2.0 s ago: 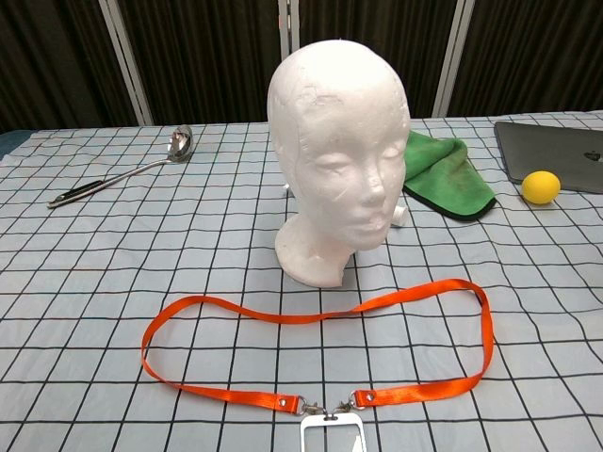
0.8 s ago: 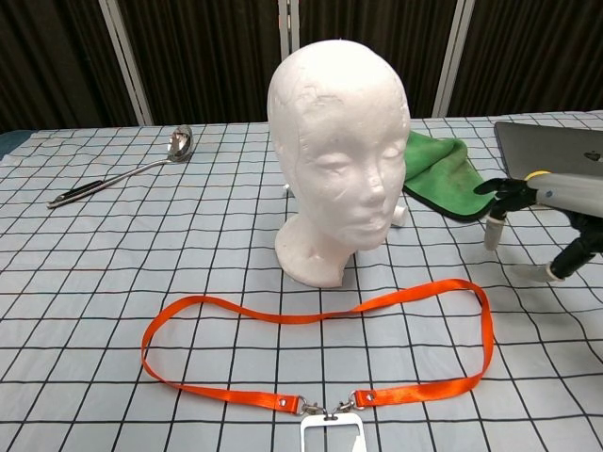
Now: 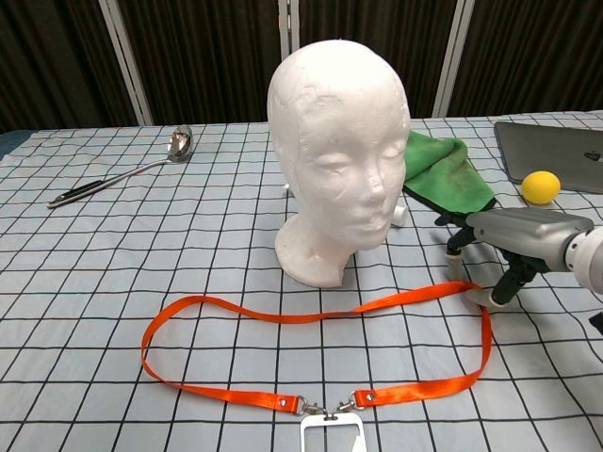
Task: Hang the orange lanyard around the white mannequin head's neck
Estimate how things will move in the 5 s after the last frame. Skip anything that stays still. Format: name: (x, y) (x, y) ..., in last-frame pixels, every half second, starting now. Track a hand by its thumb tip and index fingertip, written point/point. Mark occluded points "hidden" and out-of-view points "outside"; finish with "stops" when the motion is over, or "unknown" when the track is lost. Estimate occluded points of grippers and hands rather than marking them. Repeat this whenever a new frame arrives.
orange lanyard with badge holder: (322, 361) (324, 362) (328, 361) (332, 361) (331, 361) (330, 362) (332, 361) (341, 358) (345, 340) (341, 301) (346, 244)
left robot hand: outside outside (0, 231)/(33, 207) (164, 264)/(177, 251) (204, 299)/(214, 290) (210, 309)/(216, 304) (212, 306)/(216, 302) (211, 288)/(215, 281) (196, 253)/(199, 247) (184, 188)/(187, 180) (183, 147)/(183, 139)
right robot hand: (466, 293)/(457, 280) (464, 289)/(462, 282) (471, 285)/(469, 277) (479, 287)/(477, 280) (474, 287)/(472, 281) (470, 290)/(468, 283) (478, 292)/(476, 285) (504, 297)/(500, 293) (524, 277)/(520, 272) (501, 175)/(497, 167) (493, 70)/(491, 59)

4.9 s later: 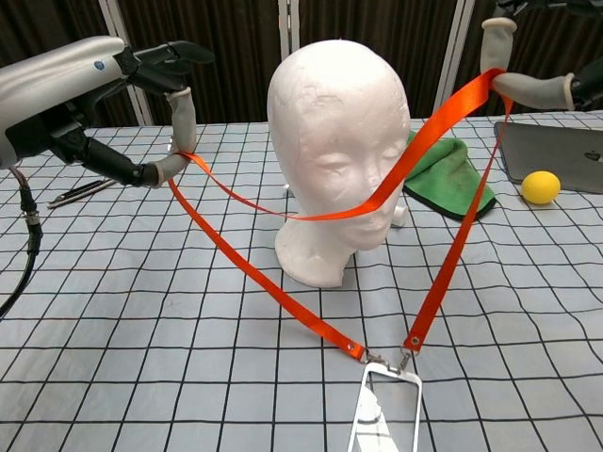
orange lanyard with badge holder: (347, 256) (344, 201) (344, 169) (343, 146) (342, 140) (347, 183) (343, 243) stops
left robot hand: (186, 158)/(187, 151) (176, 107)/(175, 98) (183, 77)/(181, 67) (189, 57)/(187, 48) (197, 61)/(191, 33) (202, 75)/(189, 8) (151, 69)/(147, 0) (49, 98)/(38, 0) outside outside outside
right robot hand: (495, 82)/(492, 72) (487, 30)/(487, 19) (489, 11)/(488, 7) (483, 0)/(481, 0) (468, 0)/(469, 0) (455, 1)/(466, 0) outside outside (588, 206)/(571, 142) (514, 248)/(446, 232) (464, 273)/(396, 271)

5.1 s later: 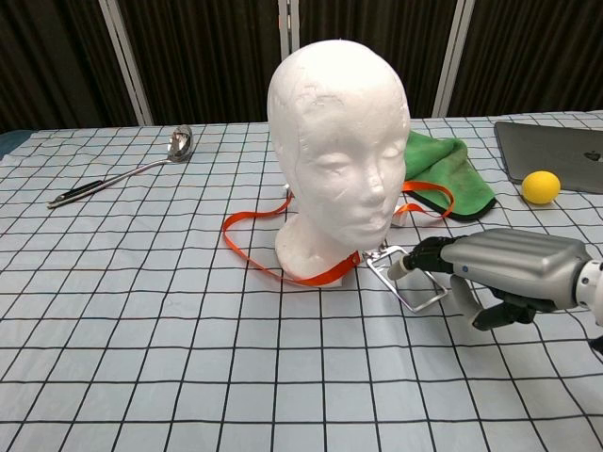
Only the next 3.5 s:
orange lanyard with badge holder: (343, 243) (343, 244) (344, 265) (347, 277) (349, 280) (350, 282) (355, 295) (363, 315)
right robot hand: (455, 277)/(390, 276) (457, 295)/(400, 307) (475, 335)/(415, 358) (488, 343)/(422, 372) (495, 329)/(427, 359) (501, 341)/(438, 370) (518, 395)/(450, 422) (534, 441)/(462, 450)

